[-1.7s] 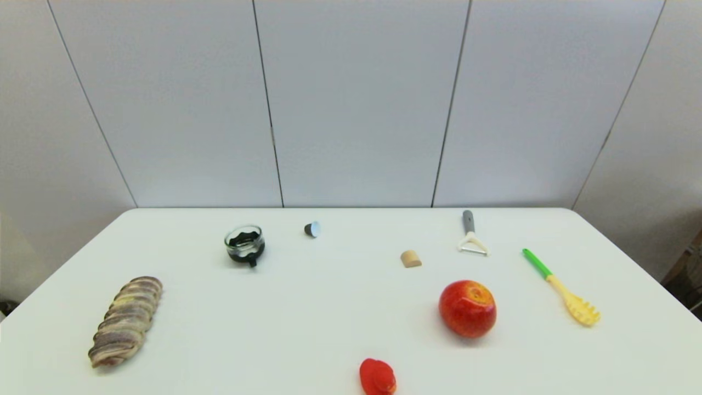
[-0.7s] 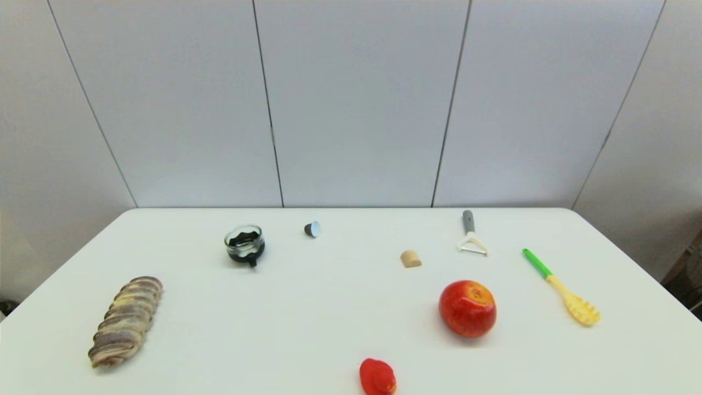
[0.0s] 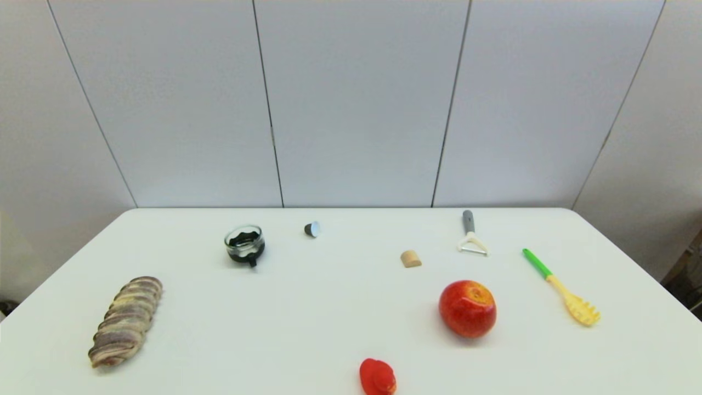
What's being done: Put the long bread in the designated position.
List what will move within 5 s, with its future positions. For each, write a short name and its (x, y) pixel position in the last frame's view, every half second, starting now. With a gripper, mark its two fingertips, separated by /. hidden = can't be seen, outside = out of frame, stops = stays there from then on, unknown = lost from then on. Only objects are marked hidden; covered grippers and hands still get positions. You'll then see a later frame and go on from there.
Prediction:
robot's left gripper: outside outside outside outside outside outside/(70, 277) (88, 235)/(153, 239) (99, 254)/(159, 256) (96, 286)/(155, 290) (110, 293)/(158, 294) (132, 312)/(134, 312)

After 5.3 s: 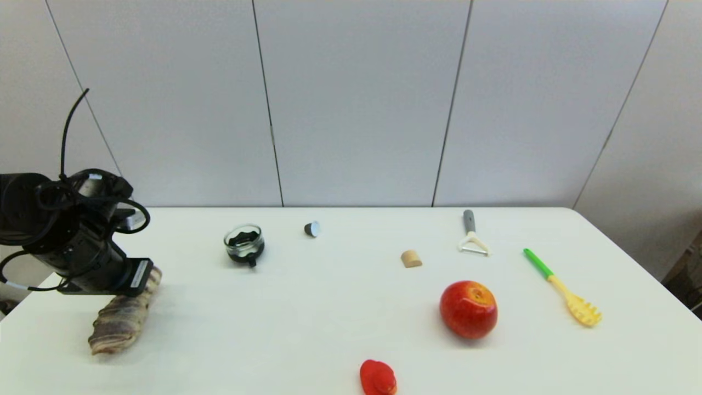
long striped bread: (125, 309) (159, 206) (238, 158) (263, 171) (255, 191) (253, 203) (261, 211) (269, 219) stops
robot's left gripper: (135, 293)/(138, 293) (163, 193)/(166, 194) (238, 149)/(240, 149) (264, 167)/(265, 167) (252, 179)/(273, 181) (232, 190)/(266, 195) (214, 196)/(254, 204) (154, 239)/(198, 257) (75, 272)/(136, 290) outside/(71, 297) outside/(9, 315)

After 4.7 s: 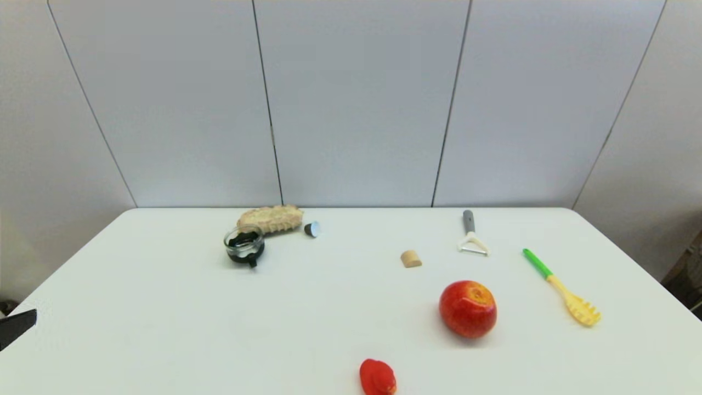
robot's left gripper: outside/(36, 315) outside outside outside outside stops

